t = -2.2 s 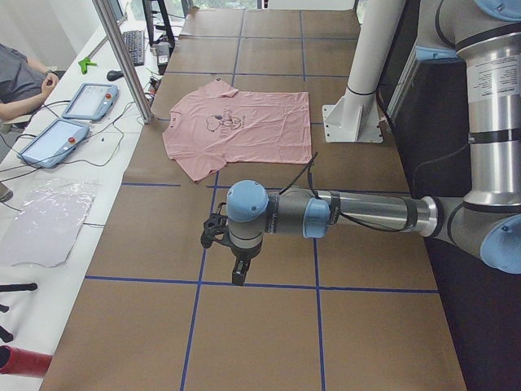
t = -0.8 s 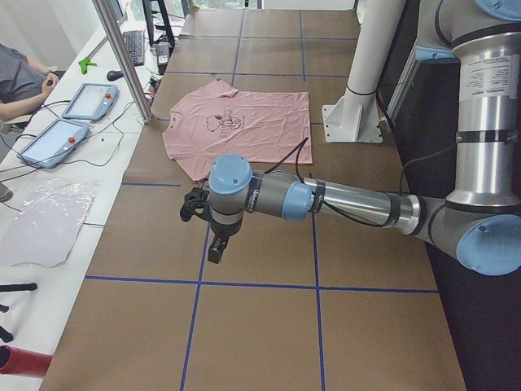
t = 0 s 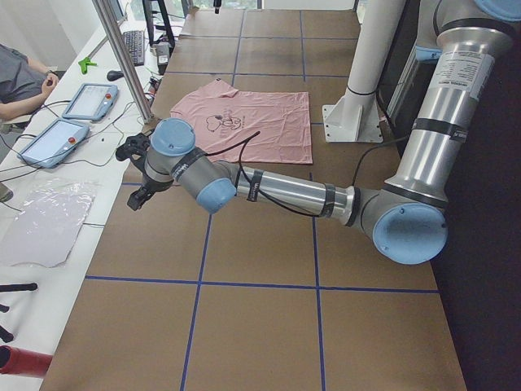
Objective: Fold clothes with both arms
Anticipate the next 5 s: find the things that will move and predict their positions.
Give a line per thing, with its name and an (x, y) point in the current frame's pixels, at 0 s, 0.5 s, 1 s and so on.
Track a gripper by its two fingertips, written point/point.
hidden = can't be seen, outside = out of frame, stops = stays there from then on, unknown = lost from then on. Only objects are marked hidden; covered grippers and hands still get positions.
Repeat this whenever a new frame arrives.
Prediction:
robot's left gripper: (138, 206)/(161, 186) (142, 191)/(164, 173) (150, 188)/(172, 171) (151, 188)/(172, 171) (152, 188)/(173, 171) (152, 188)/(173, 171) (152, 188)/(173, 171) (152, 189)/(173, 172) (152, 189)/(173, 172) (154, 189)/(175, 172) (170, 182)/(185, 165)
robot's right gripper: (218, 15)/(216, 9) (208, 46)/(209, 40) (209, 74)/(212, 68) (214, 82)/(216, 76) (216, 83)/(218, 78) (218, 84)/(219, 79) (217, 81)/(217, 81) (217, 79)/(217, 78) (212, 93)/(212, 92) (208, 99)/(211, 92) (199, 83)/(203, 73)

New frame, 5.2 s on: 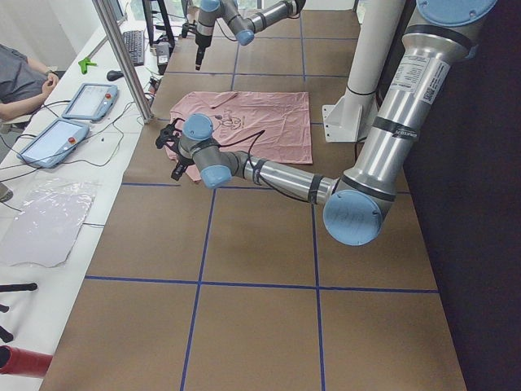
robot's left gripper: (177, 177)/(188, 161) (189, 175)/(194, 162) (193, 181)/(196, 171) (194, 185)/(196, 176) (194, 179)/(194, 178) (194, 166)/(194, 166) (198, 141)/(198, 141) (201, 137)/(202, 133) (210, 127)/(213, 113) (233, 118)/(238, 103) (265, 119)/(268, 102)
robot's right gripper: (198, 72)/(201, 63) (207, 46)/(207, 39) (212, 42)/(211, 36) (212, 42)/(212, 36) (212, 42)/(211, 36) (212, 42)/(211, 36) (211, 42)/(211, 35) (211, 42)/(210, 36) (213, 43)/(213, 38) (237, 61)/(239, 55) (278, 73)/(282, 67)

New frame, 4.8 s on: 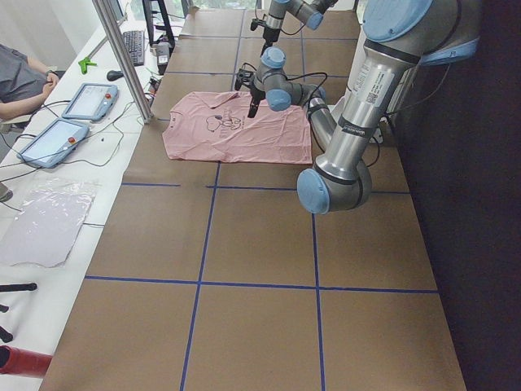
robot's left gripper: (248, 117)/(253, 101) (280, 129)/(280, 112) (297, 153)/(295, 141) (301, 161)/(299, 150) (304, 164)/(302, 154) (305, 165)/(304, 155) (307, 161)/(306, 159) (307, 160)/(307, 159) (307, 158)/(307, 157) stops
robot's right gripper: (261, 67)/(264, 61) (291, 79)/(294, 73) (297, 80)/(300, 75) (296, 79)/(300, 75) (296, 79)/(299, 75) (296, 79)/(299, 75) (296, 79)/(299, 75) (297, 80)/(300, 76) (300, 85)/(303, 82) (303, 94)/(306, 89) (305, 96)/(307, 91)

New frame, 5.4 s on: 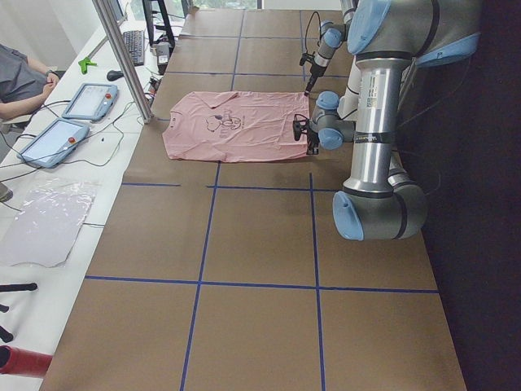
pink printed T-shirt: (238, 127) (238, 127) (238, 127) (239, 123) (248, 124) (257, 124) (252, 127) (245, 129) (241, 131) stops
robot's left gripper: (308, 154)/(308, 154) (308, 154)/(308, 154) (308, 152)/(308, 152) (315, 135)/(315, 134) (326, 100)/(326, 100) (298, 108)/(298, 107) (263, 120)/(263, 120) (236, 136)/(236, 136) (216, 158)/(217, 158) (211, 166)/(214, 159) (219, 160)/(226, 145)
robot's right gripper: (306, 97)/(308, 92) (305, 96)/(306, 95) (305, 95)/(305, 95) (304, 79)/(304, 79) (309, 49)/(309, 49) (291, 51)/(291, 51) (257, 63)/(257, 62) (230, 76)/(230, 76) (216, 88)/(216, 88) (212, 93)/(215, 88) (212, 88)/(216, 78)

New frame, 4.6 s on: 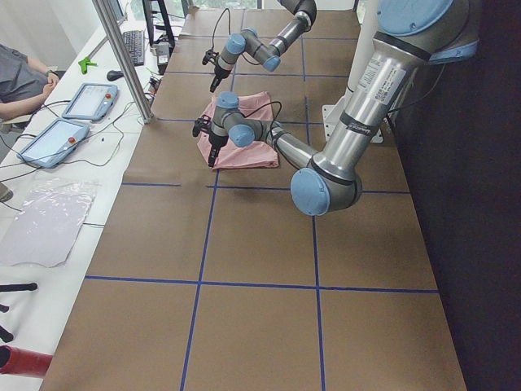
pink printed T-shirt: (239, 132) (239, 132) (239, 132) (239, 132) (239, 132) (239, 132) (233, 136) (220, 144) (209, 152) (204, 156) (204, 156)
robot's left gripper: (210, 164)/(215, 155) (227, 159)/(233, 144) (262, 162)/(263, 147) (272, 164)/(272, 153) (275, 166)/(275, 156) (276, 160)/(276, 160) (263, 166)/(263, 166) (214, 180)/(214, 179) (161, 184)/(161, 184) (153, 187)/(157, 182) (154, 186)/(166, 172)
robot's right gripper: (211, 93)/(215, 87) (212, 86)/(217, 76) (213, 83)/(217, 74) (213, 83)/(217, 73) (213, 83)/(217, 73) (213, 83)/(218, 73) (214, 83)/(218, 73) (214, 83)/(218, 73) (214, 83)/(218, 73) (214, 84)/(219, 75) (215, 96)/(222, 89)

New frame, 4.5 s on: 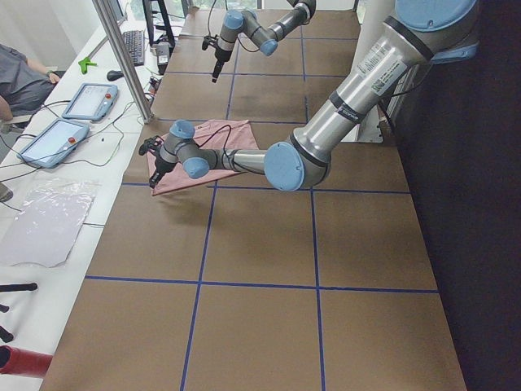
pink printed T-shirt: (204, 156) (204, 156) (204, 156) (204, 156) (204, 156) (204, 156) (204, 156) (204, 156) (213, 150) (228, 142) (242, 134)
robot's left gripper: (153, 187)/(156, 183) (154, 186)/(165, 172) (154, 185)/(166, 171) (154, 184)/(166, 169) (154, 183)/(166, 168) (155, 183)/(167, 168) (156, 184)/(168, 170) (156, 183)/(168, 169) (156, 180)/(168, 166) (159, 176)/(171, 162) (174, 164)/(184, 149)
robot's right gripper: (214, 84)/(219, 74) (215, 96)/(222, 89) (222, 115)/(229, 108) (229, 123)/(234, 116) (233, 126)/(239, 119) (237, 128)/(242, 122) (240, 128)/(242, 125) (241, 127)/(242, 126) (245, 120)/(245, 119) (265, 107)/(265, 106) (284, 109)/(284, 108)

